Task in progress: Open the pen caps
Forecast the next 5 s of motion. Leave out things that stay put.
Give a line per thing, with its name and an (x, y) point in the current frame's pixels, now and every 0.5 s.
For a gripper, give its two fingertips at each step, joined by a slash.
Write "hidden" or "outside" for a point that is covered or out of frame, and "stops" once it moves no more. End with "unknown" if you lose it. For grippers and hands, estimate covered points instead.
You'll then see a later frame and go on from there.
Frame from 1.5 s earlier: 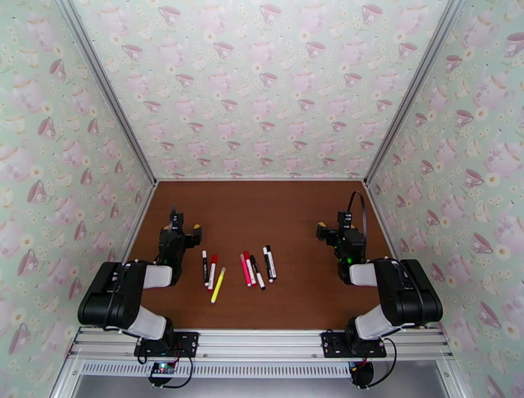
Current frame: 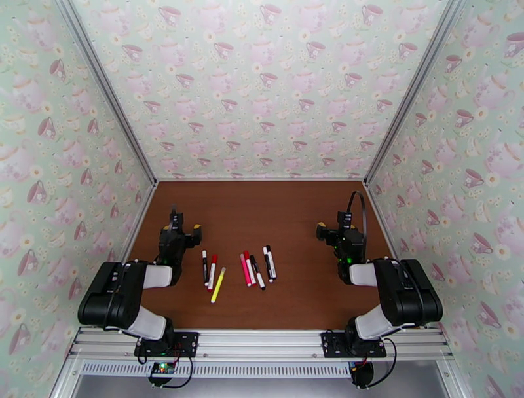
black pen with pale pink ends: (206, 269) (206, 269) (206, 269) (206, 269) (206, 269) (206, 269) (206, 269) (206, 269) (210, 265) (227, 252) (245, 248)
pale pink pen cap: (204, 254) (204, 254) (204, 254) (204, 254) (204, 254) hidden hidden hidden hidden (230, 233) (250, 230)
left gripper: (165, 228)/(197, 226) (163, 223)/(197, 220) (161, 218)/(197, 213) (174, 234)/(202, 233) (187, 256)/(206, 256) (193, 263)/(208, 263) (197, 267)/(209, 267) (201, 269)/(210, 269) (207, 265)/(212, 265) (225, 250)/(230, 252) (243, 246)/(247, 249)
right gripper: (320, 224)/(353, 228) (323, 217)/(357, 222) (327, 210)/(362, 216) (323, 210)/(348, 219) (301, 221)/(316, 232) (292, 227)/(302, 238) (285, 233)/(292, 243) (279, 237)/(284, 246) (277, 236)/(283, 246) (274, 230)/(283, 242) (267, 221)/(282, 235)

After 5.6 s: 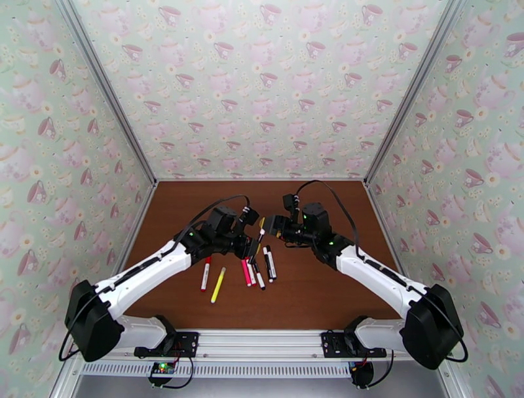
black pen with pale pink ends: (255, 248) (257, 250) (257, 250) (258, 250) (258, 250) (259, 249) (262, 247) (266, 236) (268, 225) (264, 227) (259, 232)
pale pink pen cap: (263, 231) hidden hidden hidden hidden hidden (271, 232) (276, 222) (277, 211) hidden hidden
left gripper: (254, 245)/(258, 248) (255, 246)/(260, 249) (256, 246)/(261, 249) (256, 246)/(261, 249) (257, 246)/(262, 249) (258, 245)/(263, 248) (261, 243)/(266, 247) (265, 233)/(271, 237) (267, 222)/(272, 226) (262, 224)/(268, 228) (257, 230)/(262, 233)
right gripper: (262, 221)/(277, 235) (259, 224)/(271, 236) (259, 225)/(269, 235) (260, 225)/(268, 234) (261, 226)/(267, 233) (264, 226)/(269, 232) (267, 225)/(273, 230) (272, 214)/(278, 221) (274, 203)/(280, 210) (282, 212)/(287, 217) (291, 225)/(296, 228)

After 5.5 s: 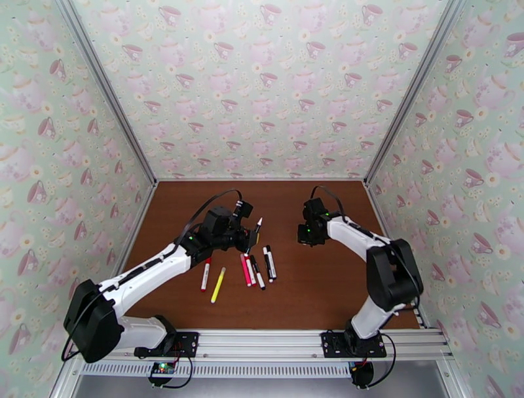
black pen with pale pink ends: (254, 237) (253, 238) (253, 238) (251, 236) (245, 235) (232, 235) (224, 235) (219, 237) stops
left gripper: (251, 236)/(257, 238) (251, 236)/(257, 239) (251, 236)/(257, 239) (249, 235)/(255, 237) (242, 234)/(248, 236) (230, 233)/(236, 235) (222, 235)/(228, 235) (217, 237)/(224, 237) (216, 237)/(226, 238) (212, 246)/(222, 247) (206, 256)/(217, 257)
right gripper: (300, 237)/(305, 239) (300, 239)/(306, 240) (300, 240)/(307, 240) (300, 240)/(308, 240) (295, 236)/(303, 237) (280, 232)/(286, 237) (272, 231)/(276, 239) (271, 232)/(276, 239) (270, 232)/(275, 239) (268, 234)/(273, 241) (266, 236)/(271, 244)

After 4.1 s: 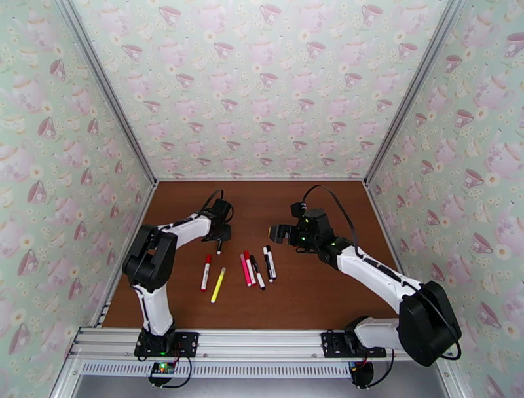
white marker with red ends: (206, 274) (206, 274) (206, 274) (206, 274) (206, 274) (206, 274) (213, 258) (238, 245) (258, 243) (262, 243) (263, 243)
red marker cap: (208, 259) hidden hidden hidden hidden hidden (216, 233) (241, 228) (262, 226) (267, 227) (269, 227)
left gripper: (216, 237)/(226, 238) (210, 248)/(221, 249) (205, 258)/(216, 259) (202, 265)/(214, 265) (203, 269)/(212, 270) (203, 274)/(210, 274) (210, 259)/(217, 260) (234, 247)/(241, 249) (254, 244)/(260, 246) (258, 244)/(265, 247) (260, 244)/(267, 247)
right gripper: (270, 232)/(275, 239) (268, 234)/(273, 242) (265, 237)/(270, 245) (264, 239)/(269, 247) (264, 241)/(269, 248) (264, 242)/(269, 250) (265, 238)/(270, 246) (265, 228)/(276, 239) (264, 222)/(278, 234) stops

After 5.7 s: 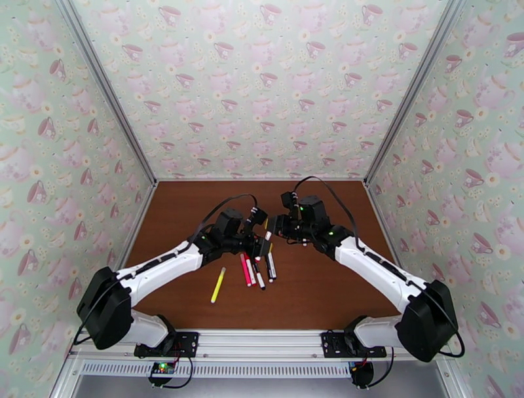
white marker with red ends: (264, 243) (269, 244) (273, 251) (274, 260) (262, 248) (253, 238) (250, 238) (249, 238) (249, 239) (247, 239) (242, 237)
red marker cap: (271, 228) (278, 229) (282, 229) hidden hidden hidden hidden hidden hidden hidden (312, 243)
left gripper: (262, 244)/(269, 248) (267, 244)/(274, 249) (271, 249)/(279, 255) (273, 258)/(279, 264) (260, 246)/(268, 250) (250, 236)/(259, 239) (248, 238)/(257, 239) (246, 238)/(255, 240) (247, 239)/(256, 240) (245, 239)/(254, 240) (239, 237)/(248, 239)
right gripper: (268, 224)/(273, 229) (274, 224)/(280, 230) (285, 219)/(291, 225) (300, 213)/(305, 218) (304, 227)/(308, 230) (307, 239)/(312, 240) (308, 239)/(313, 240) stops

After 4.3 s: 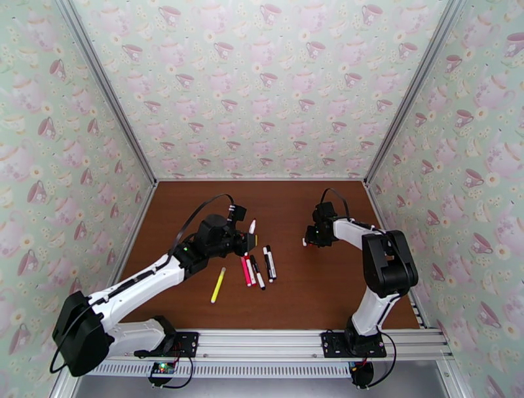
white marker with red ends: (250, 240) (244, 238) (235, 235) (226, 231) (230, 233) (231, 236) stops
left gripper: (247, 239)/(256, 241) (241, 238)/(250, 239) (232, 236)/(241, 237) (223, 233)/(231, 234) (227, 235)/(234, 236) (227, 237)/(235, 238) (226, 239)/(236, 240) (222, 244)/(235, 244) (218, 257)/(231, 258) (216, 273)/(228, 274) (215, 279)/(226, 280)
right gripper: (307, 242)/(316, 242) (308, 240)/(317, 241) (303, 236)/(311, 239) (293, 232)/(300, 239) (294, 234)/(301, 242) (294, 235)/(302, 242) (295, 235)/(302, 242) (294, 235)/(302, 242) (292, 235)/(300, 243) stops

